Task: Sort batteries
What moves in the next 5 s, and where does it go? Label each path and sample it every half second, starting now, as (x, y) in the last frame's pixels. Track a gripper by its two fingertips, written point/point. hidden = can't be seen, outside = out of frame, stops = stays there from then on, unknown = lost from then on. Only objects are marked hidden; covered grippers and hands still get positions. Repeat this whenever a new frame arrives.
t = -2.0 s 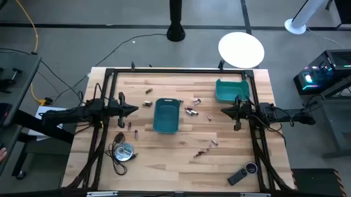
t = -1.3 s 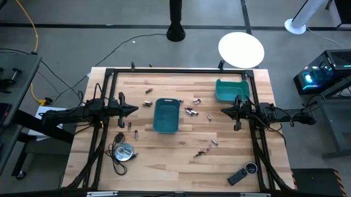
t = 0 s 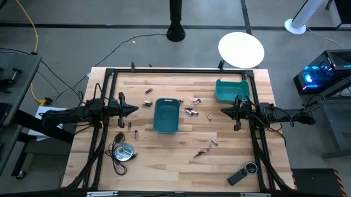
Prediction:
robot's right gripper: (221, 110)/(221, 110) (221, 110)/(221, 110) (221, 110)/(221, 110) (259, 88)/(259, 88) (213, 152)/(213, 152) (217, 148)/(218, 148) (213, 145)/(217, 141) (214, 142)/(218, 139) (217, 135)/(218, 135) (225, 92)/(226, 92) (214, 96)/(220, 93)

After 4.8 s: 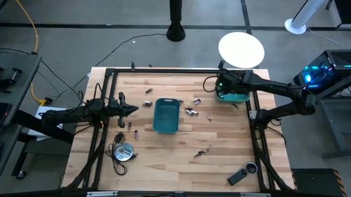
silver battery: (208, 117) hidden hidden hidden hidden (227, 88) (227, 88) (227, 88) hidden hidden hidden
robot's right gripper: (225, 88)/(231, 86) (207, 114)/(213, 111) (206, 121)/(210, 117) (214, 107)/(214, 107) (226, 91)/(230, 90) (217, 123)/(223, 122) (207, 147)/(213, 148) (211, 145)/(212, 145) (227, 103)/(227, 103) (218, 87)/(224, 87) (193, 109)/(196, 106)

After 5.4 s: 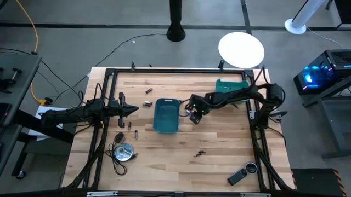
robot's right gripper: (194, 116)/(197, 112) (200, 107)/(200, 106) (224, 96)/(228, 95) (190, 109)/(194, 106) (188, 116)/(193, 113) (198, 104)/(198, 103) (226, 90)/(230, 89) (202, 96)/(208, 97) (196, 104)/(201, 106) (196, 101)/(201, 104) (192, 95)/(198, 94)

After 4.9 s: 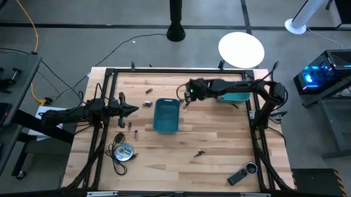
silver battery: hidden (189, 99) hidden hidden hidden (235, 98) (239, 99) stops
slim silver battery: hidden (176, 96) (167, 94) (162, 94) (157, 94) (154, 94) (154, 94) (154, 94) (154, 94) (154, 94) hidden
robot's left gripper: (138, 108)/(138, 108) (138, 108)/(138, 108) (138, 108)/(138, 108) (138, 108)/(138, 108) (138, 108)/(138, 108) (138, 108)/(138, 108) (137, 103)/(137, 103) (132, 86)/(132, 86) (147, 80)/(147, 80) (148, 92)/(151, 93) (150, 94)/(155, 96)
robot's right gripper: (192, 96)/(198, 95) (189, 96)/(194, 94) (189, 100)/(193, 98) (202, 90)/(203, 89) (231, 79)/(232, 79) (233, 89)/(237, 89) (222, 90)/(227, 89) (217, 88)/(221, 87) stops

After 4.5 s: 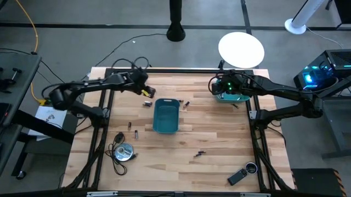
slim silver battery: (154, 94) hidden hidden hidden hidden hidden hidden hidden (229, 97) stops
robot's left gripper: (148, 91)/(151, 92) (150, 95)/(154, 96) (153, 93)/(157, 95) (152, 94)/(152, 94) (155, 83)/(156, 83) (188, 83)/(188, 83) (219, 82)/(219, 82) (214, 82)/(217, 86) (175, 86)/(176, 90) (142, 114)/(144, 118) (134, 127)/(139, 129)
robot's right gripper: (216, 86)/(220, 86) (216, 86)/(220, 85) (216, 86)/(220, 85) (216, 86)/(220, 85) (216, 86)/(220, 85) (216, 68)/(218, 68) (219, 64)/(222, 64) (219, 65)/(222, 64) (212, 71)/(215, 70) (209, 73)/(212, 71) (208, 73)/(211, 72)

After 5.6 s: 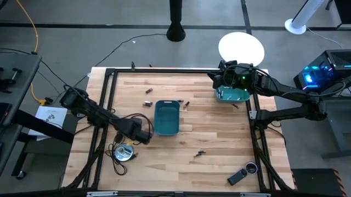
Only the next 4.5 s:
teal bin with corner tabs: (232, 91) (232, 91) (232, 91) (232, 91) (221, 96) (210, 100) (206, 102) stops
silver battery: (220, 96) hidden hidden hidden hidden (194, 107) stops
silver battery: (227, 88) hidden hidden hidden hidden (202, 99) hidden hidden hidden hidden
slim silver battery: (222, 95) hidden hidden hidden hidden (197, 106) stops
silver battery: (219, 92) hidden hidden hidden hidden (193, 103) stops
silver battery: (219, 95) hidden hidden hidden hidden (192, 106) stops
silver battery: (239, 99) (239, 99) (239, 99) (239, 99) (227, 103) (216, 108) (212, 110) stops
slim silver battery: (229, 97) (229, 98) (228, 98) (227, 98) (217, 103) (206, 107) (201, 109) (198, 109) stops
grey battery: hidden hidden hidden (156, 90) (166, 91) (177, 92) (185, 95) (192, 100) (198, 104) (199, 105)
black and copper battery: (235, 106) (235, 106) (235, 106) (235, 106) (240, 116) (244, 127) (246, 132) (247, 134) stops
robot's left gripper: (134, 135)/(140, 136) (137, 127)/(138, 127) (148, 104)/(149, 104) (157, 92)/(157, 92) (145, 80)/(145, 81) (167, 87)/(168, 87) (199, 94)/(200, 97) (177, 90)/(179, 96) (143, 99)/(146, 105) (124, 116)/(129, 121)
robot's right gripper: (208, 74)/(211, 73) (207, 76)/(210, 75) (226, 86)/(229, 86) (217, 96)/(217, 96) (194, 105)/(194, 105) (199, 86)/(199, 86) (220, 72)/(220, 72) (219, 77)/(219, 77) (212, 82)/(212, 82) (210, 84)/(210, 84)

